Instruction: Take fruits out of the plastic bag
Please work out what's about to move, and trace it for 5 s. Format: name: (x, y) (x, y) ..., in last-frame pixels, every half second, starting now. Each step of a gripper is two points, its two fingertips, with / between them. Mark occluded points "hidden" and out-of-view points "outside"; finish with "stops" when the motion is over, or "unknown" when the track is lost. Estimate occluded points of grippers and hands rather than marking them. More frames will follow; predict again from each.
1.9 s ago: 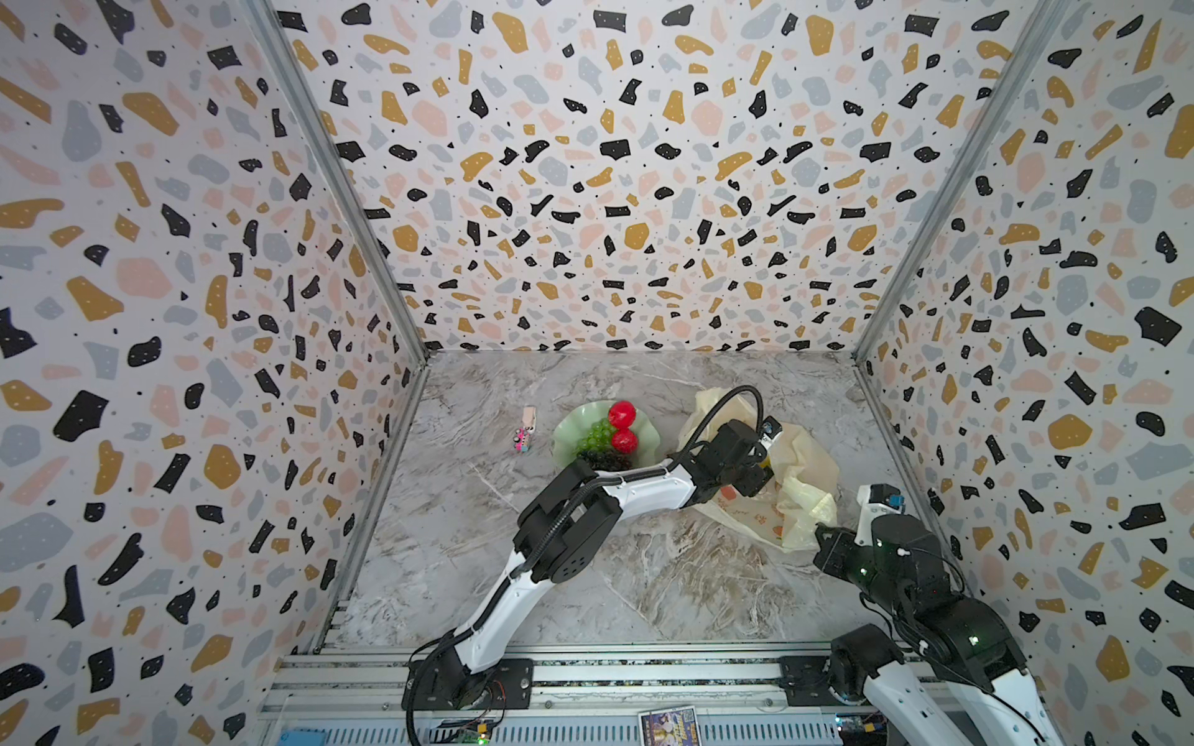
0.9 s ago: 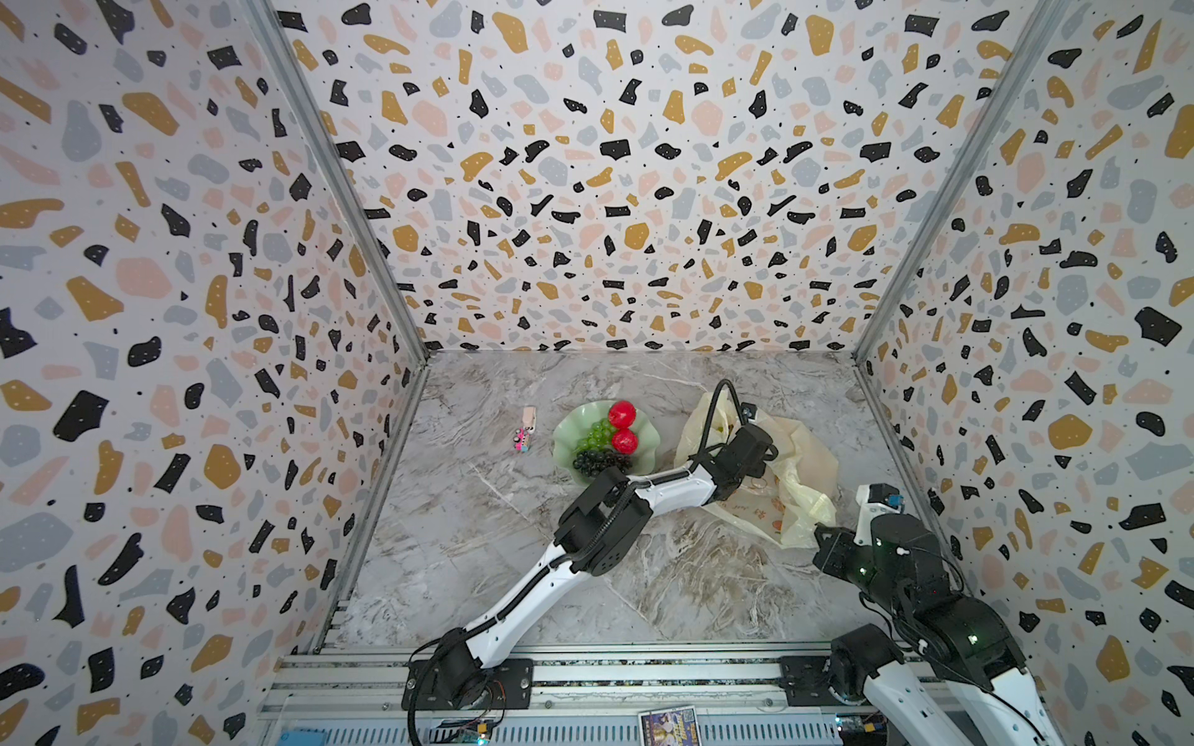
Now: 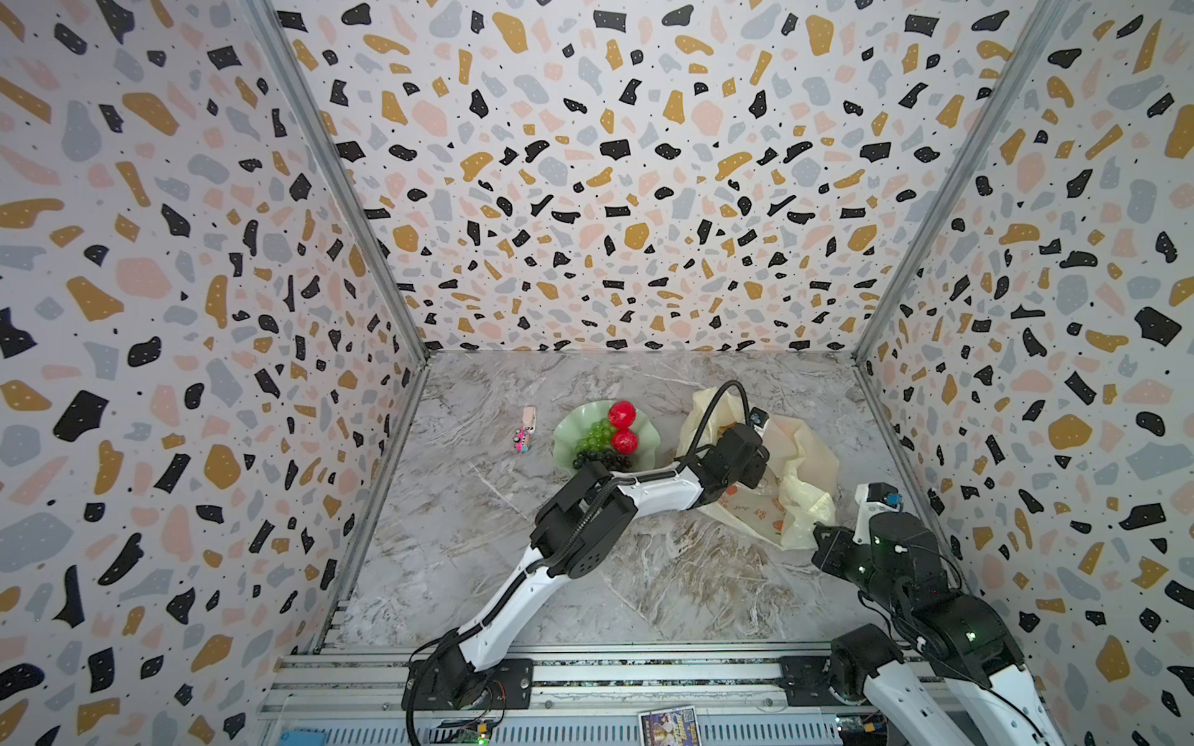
red-yellow mango: hidden (756, 451) (767, 442) (744, 435) (674, 409) (637, 423) (638, 448) stops
robot's left gripper: (750, 449)/(765, 457) (743, 450)/(756, 462) (747, 444)/(760, 459) (725, 438)/(737, 455) (652, 413)/(667, 424) (624, 439)/(640, 443) (624, 456)/(640, 459) (618, 441)/(645, 446) (728, 408)/(733, 411) (773, 492)/(773, 492) (767, 479)/(767, 481)
robot's right gripper: (816, 530)/(817, 530) (821, 519)/(822, 520) (823, 508)/(823, 509) (830, 506)/(830, 507) (828, 506)/(829, 507) (825, 507)/(825, 507) (823, 508)/(823, 508) (823, 508)/(823, 508) (827, 499)/(827, 499) stops

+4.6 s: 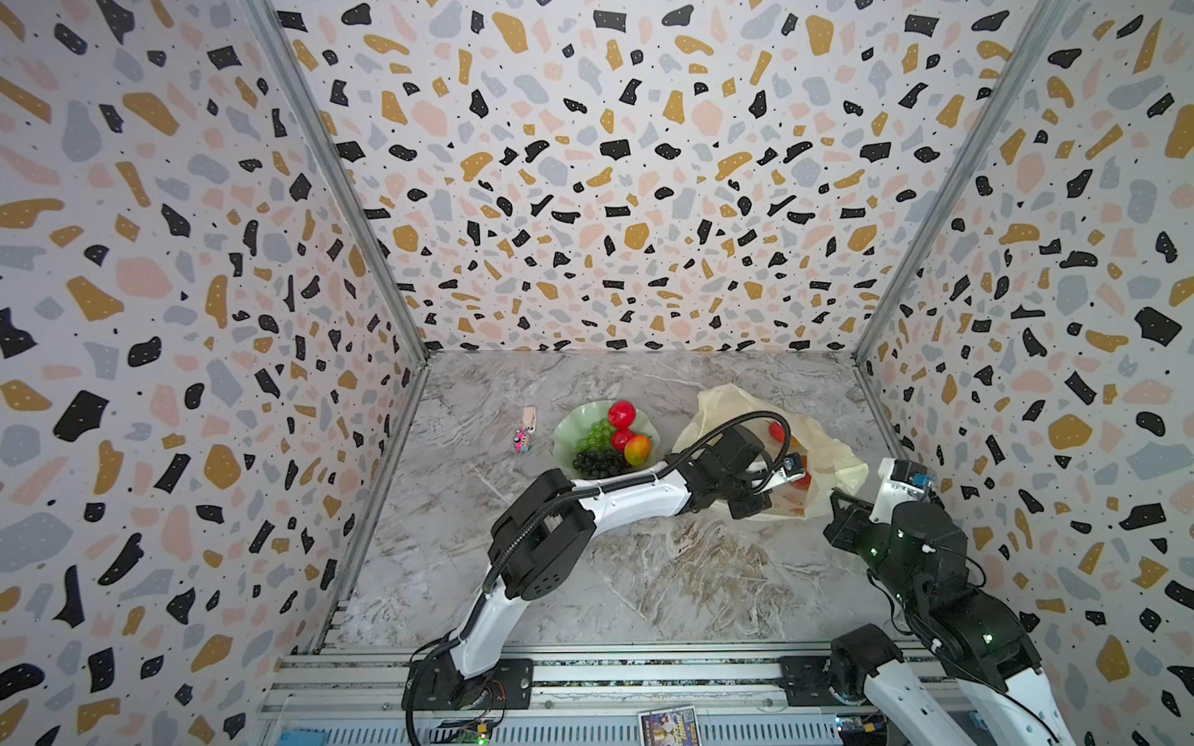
red apple: (802, 479) (806, 476) hidden hidden (754, 463) (754, 461) (757, 464) hidden hidden (757, 464) (766, 460)
robot's left gripper: (768, 490)/(769, 490) (768, 461)/(772, 478) (736, 407)/(766, 426) (666, 420)/(701, 428) (703, 432)/(730, 446) (737, 449)/(767, 470) (747, 448)/(778, 467) (752, 448)/(781, 464) stops
robot's right gripper: (834, 494)/(834, 495) (833, 496)/(833, 496) (819, 462)/(819, 462) (800, 471)/(800, 471) (799, 508)/(799, 509) (801, 510)/(802, 510) (797, 517)/(797, 517) (796, 518)/(797, 518) (798, 519)/(798, 519) (808, 512)/(809, 512) (812, 493)/(813, 493)

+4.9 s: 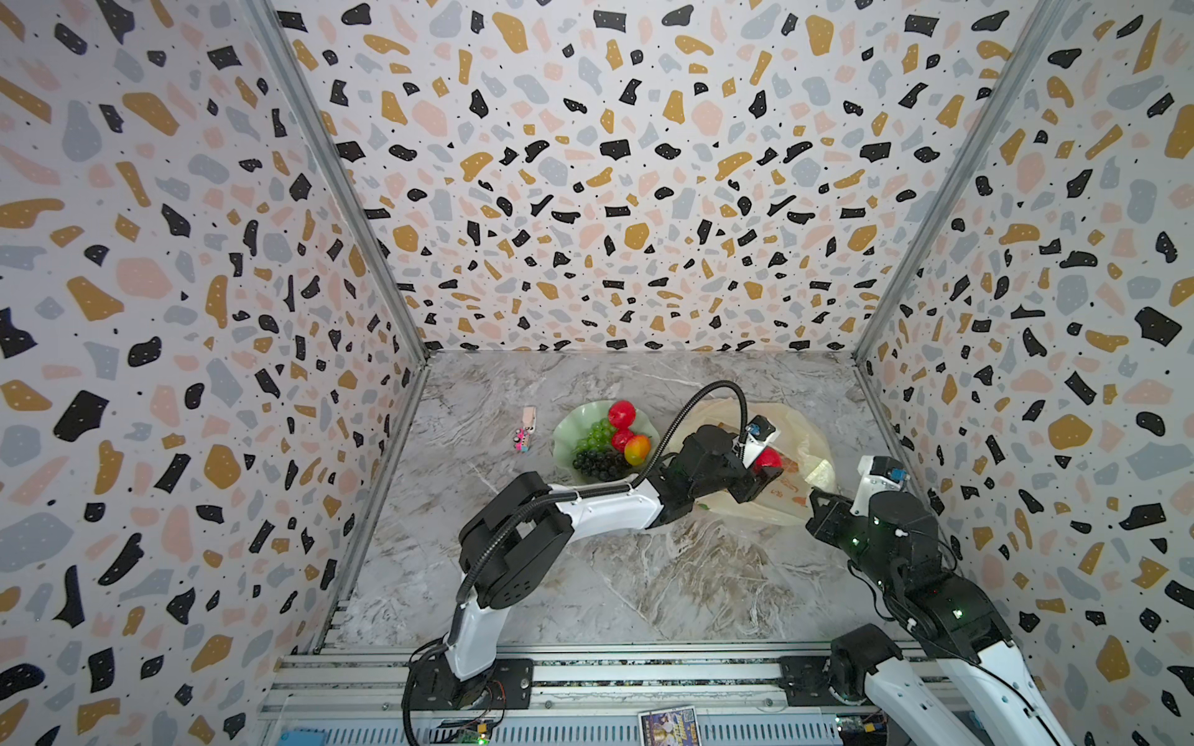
red apple: (767, 461) (755, 454) (659, 403) (605, 403) (582, 416) (582, 416) hidden (582, 416) stops
robot's left gripper: (761, 448)/(780, 471) (755, 441)/(774, 468) (644, 391)/(671, 405) (562, 411)/(587, 411) (571, 414)/(595, 413) (570, 402)/(606, 402) (626, 373)/(649, 382) (750, 461)/(750, 462) (762, 433)/(773, 454) (757, 423)/(788, 449) (742, 422)/(779, 427)

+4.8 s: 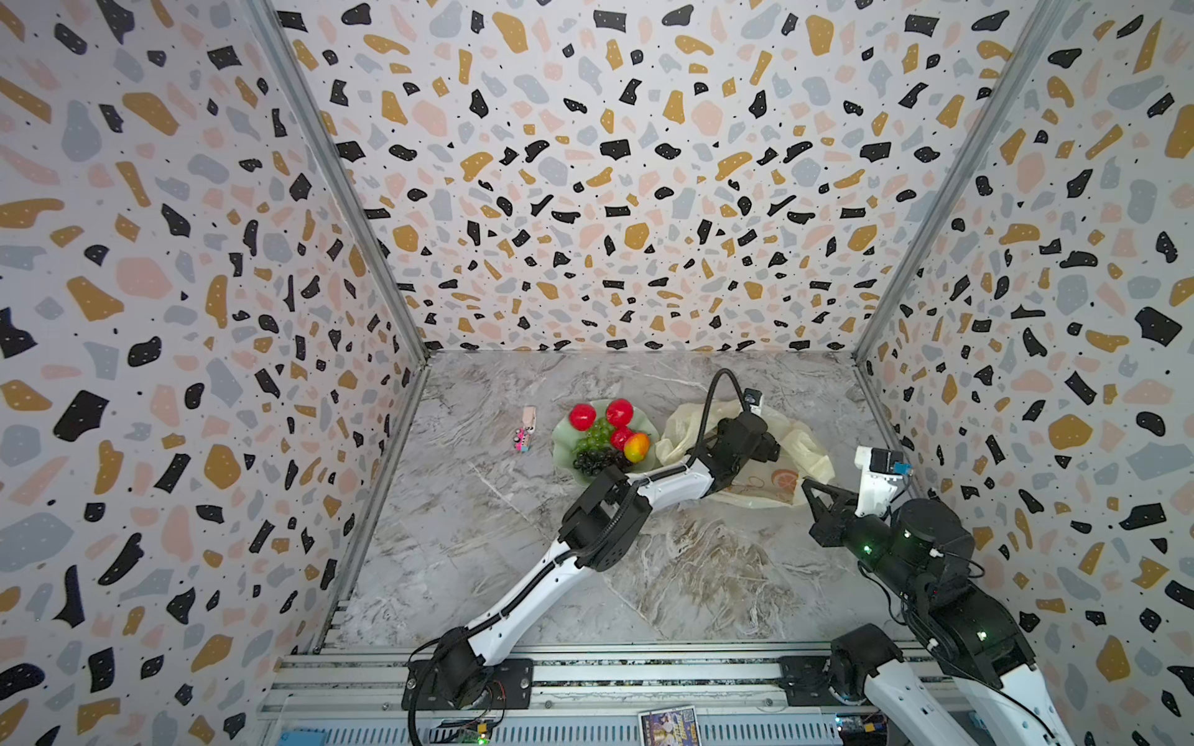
red-yellow mango: hidden (761, 448) (739, 431) hidden hidden hidden hidden hidden (739, 441) (649, 389) (598, 399)
robot's left gripper: (743, 422)/(781, 432) (752, 425)/(767, 426) (728, 406)/(728, 406) (729, 413)/(729, 414) (729, 421)/(755, 428) (715, 438)/(737, 444) (718, 444)/(737, 450) (728, 436)/(746, 448) (737, 440)/(750, 458) (635, 369)/(655, 378) (588, 417)/(607, 419)
robot's right gripper: (803, 483)/(804, 483) (812, 474)/(813, 474) (816, 486)/(817, 486) (817, 504)/(817, 504) (814, 507)/(814, 507) (811, 508)/(811, 508) (810, 508)/(811, 508) (813, 498)/(814, 499) (819, 492)/(820, 493) (817, 488)/(818, 488) (830, 487)/(830, 487)

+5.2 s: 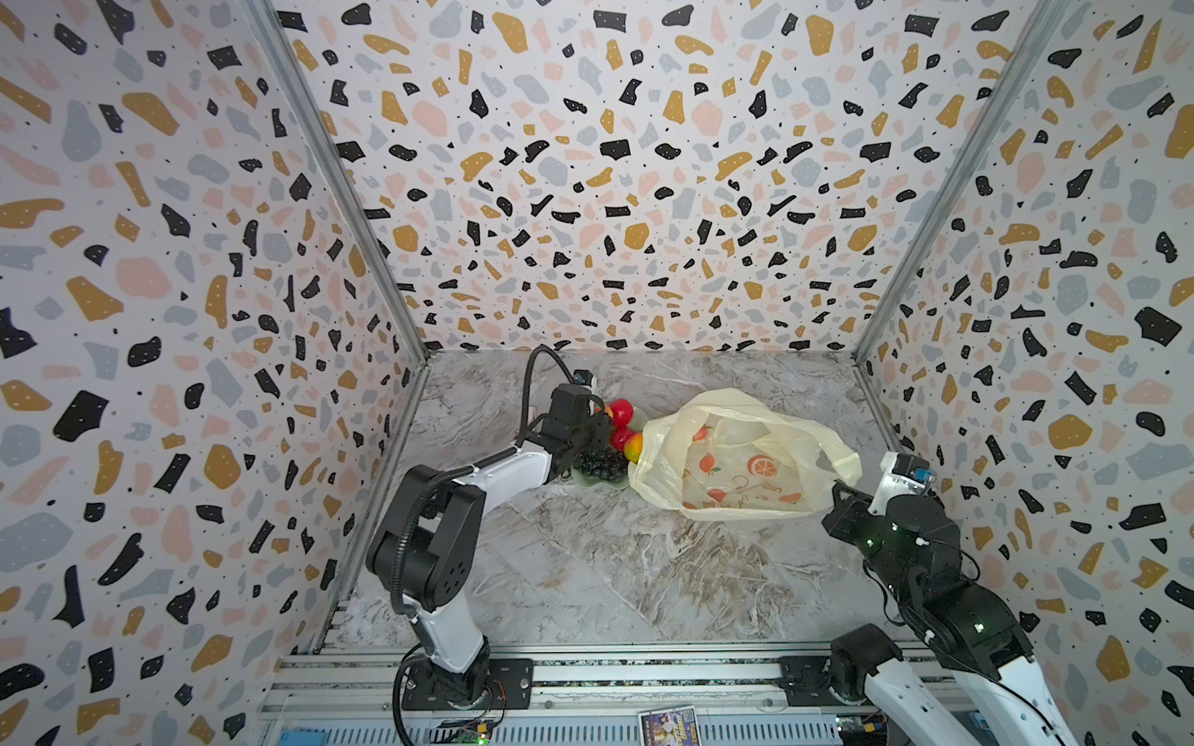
robot's left gripper: (589, 420)/(607, 422) (590, 427)/(610, 429) (585, 413)/(611, 415) (750, 415)/(759, 424) (750, 469)/(754, 473) (709, 423)/(727, 436) (703, 412)/(726, 427) (689, 407)/(717, 422) (702, 415)/(717, 424) (703, 420)/(713, 428) (726, 403)/(741, 414)
robot's right gripper: (836, 486)/(836, 486) (836, 487)/(836, 488) (832, 487)/(833, 487) (826, 482)/(826, 482) (827, 479)/(828, 479) (829, 484)/(829, 484) (823, 486)/(823, 486) (819, 487)/(819, 487) stops

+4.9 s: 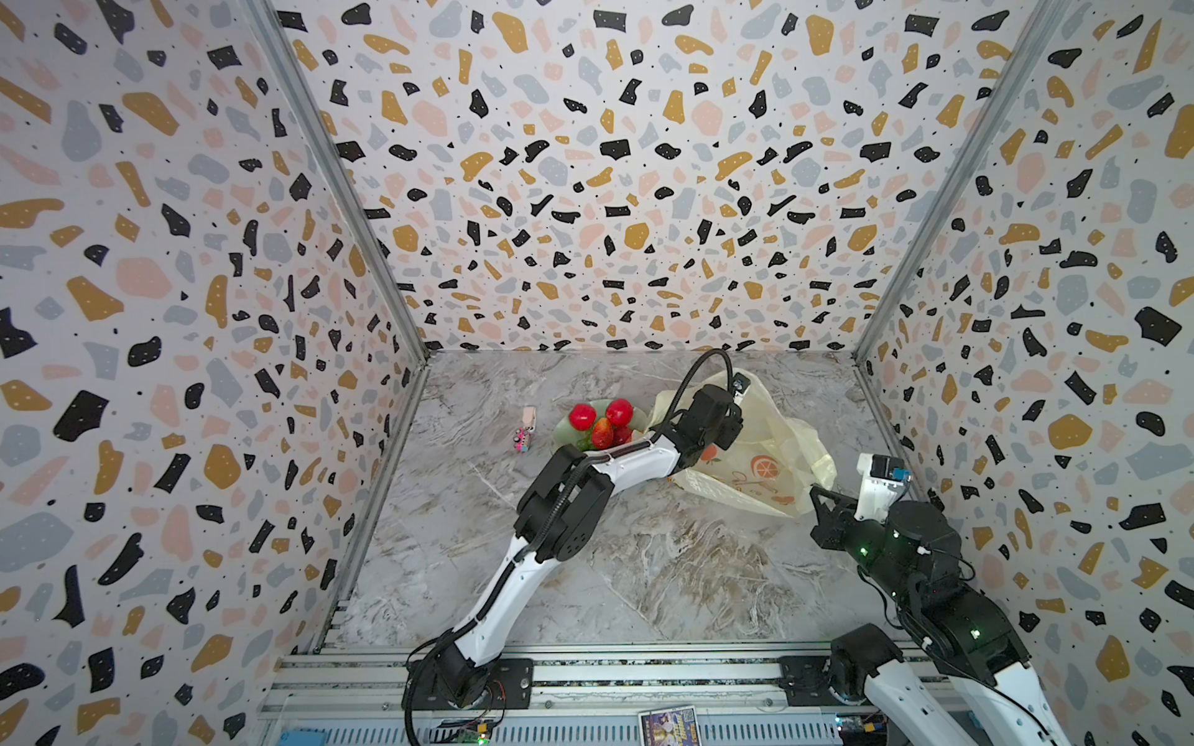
pinkish-red peach: hidden hidden hidden (729, 408) (731, 408) hidden hidden (718, 416) (732, 420) (753, 437) (746, 413)
robot's left gripper: (723, 406)/(738, 417) (715, 408)/(730, 417) (709, 402)/(734, 414) (712, 405)/(730, 413) (714, 405)/(739, 415) (713, 399)/(740, 403) (713, 398)/(731, 398) (712, 409)/(730, 413) (726, 413)/(742, 420) (745, 431)/(759, 444) (737, 402)/(752, 417)
robot's right gripper: (813, 490)/(813, 490) (810, 491)/(810, 492) (807, 495)/(807, 495) (809, 495)/(810, 495) (809, 495)/(810, 495) (809, 496)/(809, 496) (809, 496)/(809, 496) (808, 496)/(809, 496) (810, 503)/(811, 503) (816, 496)/(817, 497) (841, 482)/(842, 482)

